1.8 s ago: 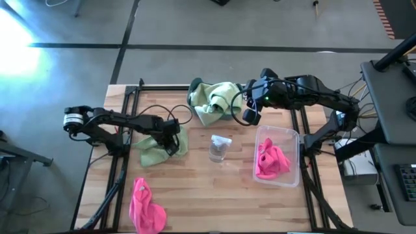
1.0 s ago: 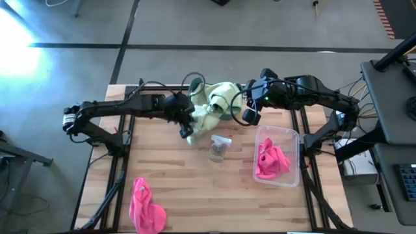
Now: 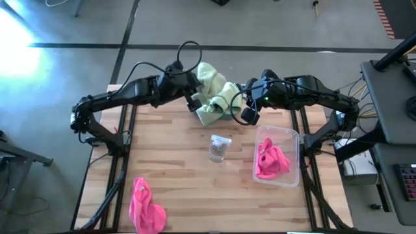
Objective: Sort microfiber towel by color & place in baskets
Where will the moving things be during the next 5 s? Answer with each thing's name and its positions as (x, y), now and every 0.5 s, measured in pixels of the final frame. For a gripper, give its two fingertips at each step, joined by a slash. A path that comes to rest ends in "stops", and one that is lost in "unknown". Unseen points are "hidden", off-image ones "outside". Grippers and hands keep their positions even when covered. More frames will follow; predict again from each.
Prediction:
light green microfiber towel: (207, 83) (208, 106) (206, 127) (205, 133) (205, 134) (205, 134) (205, 134) (205, 134) (205, 133) (206, 126) (208, 114)
robot's left gripper: (200, 81)/(200, 81) (201, 81)/(202, 85) (191, 85)/(193, 90) (191, 119)/(192, 123) (194, 127)/(195, 131) (198, 134)/(199, 140) (202, 133)/(203, 139) (199, 137)/(199, 138) (197, 137)/(197, 137) (206, 126)/(206, 126) (203, 85)/(203, 85)

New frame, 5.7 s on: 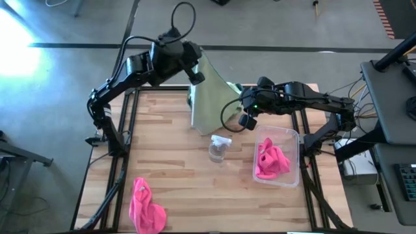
light green microfiber towel: (211, 97) (203, 78) (199, 66) (202, 62) (207, 61) (211, 60) (213, 63) (211, 72) (209, 84) (209, 95) (210, 98)
robot's left gripper: (199, 48)/(199, 48) (197, 23)/(197, 23) outside (200, 1)/(200, 1) outside outside outside (209, 23)/(209, 23) (209, 52)/(209, 52) (213, 88)/(213, 88) (216, 87)/(216, 87)

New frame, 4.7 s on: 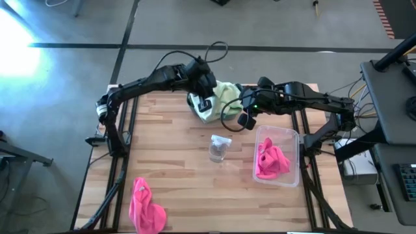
robot's left gripper: (213, 94)/(213, 94) (216, 84)/(216, 85) (208, 75)/(210, 80) (181, 104)/(182, 109) (185, 120)/(186, 126) (166, 128)/(168, 133) (158, 143)/(159, 147) (147, 170)/(147, 174) (142, 182)/(143, 186) (140, 183)/(142, 188) (139, 185)/(143, 192)
robot's right gripper: (243, 104)/(245, 101) (243, 104)/(245, 101) (243, 104)/(245, 101) (244, 108)/(246, 104) (244, 110)/(245, 106) (241, 119)/(243, 116) (232, 135)/(234, 132) (222, 146)/(223, 143) (219, 153)/(220, 150) (223, 155)/(224, 152) (224, 155)/(225, 152)

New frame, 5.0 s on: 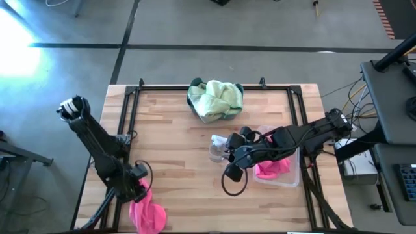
pink microfiber towel: (146, 209) (146, 209) (147, 209) (155, 208) (166, 198) (182, 174) (198, 150) (207, 135) stops
robot's left gripper: (139, 185)/(143, 192) (138, 185)/(143, 192) (140, 187)/(141, 190) (144, 195)/(144, 195) (165, 169)/(165, 169) (191, 137)/(192, 137) (200, 124)/(200, 125) (203, 122)/(203, 122) (200, 118)/(200, 119) (202, 121)/(202, 121) (205, 123)/(205, 123)
robot's right gripper: (224, 155)/(225, 152) (224, 155)/(225, 152) (224, 155)/(225, 152) (224, 155)/(225, 151) (224, 155)/(225, 151) (225, 152)/(226, 149) (215, 143)/(216, 139) (209, 134)/(210, 130) (209, 130)/(210, 126) (211, 127)/(212, 123) (211, 125)/(213, 117)

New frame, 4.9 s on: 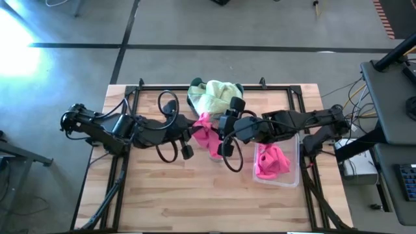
pink microfiber towel: (208, 135) (207, 135) (205, 143) (204, 141) (204, 139) (205, 138) (220, 125) (240, 110) (250, 116) (260, 123) (269, 131)
robot's left gripper: (204, 123)/(204, 124) (206, 121)/(207, 122) (207, 121)/(207, 121) (207, 121)/(207, 122) (207, 121)/(207, 121) (207, 122)/(208, 125) (197, 115)/(200, 125) (182, 113)/(187, 120) (180, 112)/(184, 120) stops
robot's right gripper: (211, 125)/(213, 118) (209, 126)/(212, 117) (204, 136)/(206, 127) (202, 135)/(203, 131) (203, 132)/(203, 132) (203, 132)/(203, 132) (212, 124)/(212, 124) (240, 105)/(240, 105) (255, 109)/(255, 109) (269, 114)/(269, 114) (274, 128)/(274, 128)

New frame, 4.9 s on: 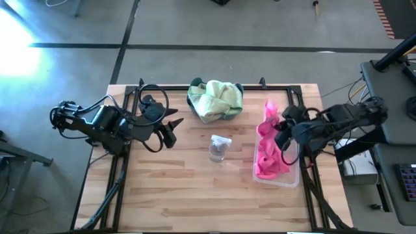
pink microfiber towel: (268, 129) (269, 142) (269, 146) (269, 151) (268, 154) stops
robot's left gripper: (178, 111)/(183, 118) (177, 110)/(182, 117) (175, 109)/(180, 116) (174, 108)/(179, 115) (170, 107)/(175, 114) (169, 117)/(173, 125) (172, 129)/(173, 139) (151, 156)/(142, 165) (140, 164)/(130, 172) (133, 157)/(124, 165) (142, 157)/(134, 164)
robot's right gripper: (273, 125)/(273, 125) (273, 142)/(273, 142) (272, 153)/(272, 153) (269, 156)/(273, 153) (276, 159)/(279, 154) (282, 148)/(283, 143) (281, 135)/(280, 129) (303, 167)/(295, 159) stops

